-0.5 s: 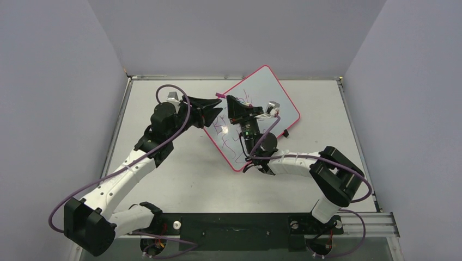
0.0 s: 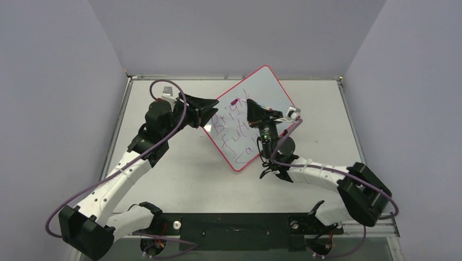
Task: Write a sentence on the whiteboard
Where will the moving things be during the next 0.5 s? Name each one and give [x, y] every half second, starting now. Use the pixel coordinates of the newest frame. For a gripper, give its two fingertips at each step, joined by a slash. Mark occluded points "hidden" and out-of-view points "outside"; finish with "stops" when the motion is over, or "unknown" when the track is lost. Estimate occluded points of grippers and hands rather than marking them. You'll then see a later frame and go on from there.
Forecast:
white marker with magenta cap: [245, 103] [292, 124]
robot's left gripper: [216, 108]/[217, 100] [195, 107]/[197, 100]
robot's right gripper: [249, 99]/[250, 99] [290, 120]/[291, 121]

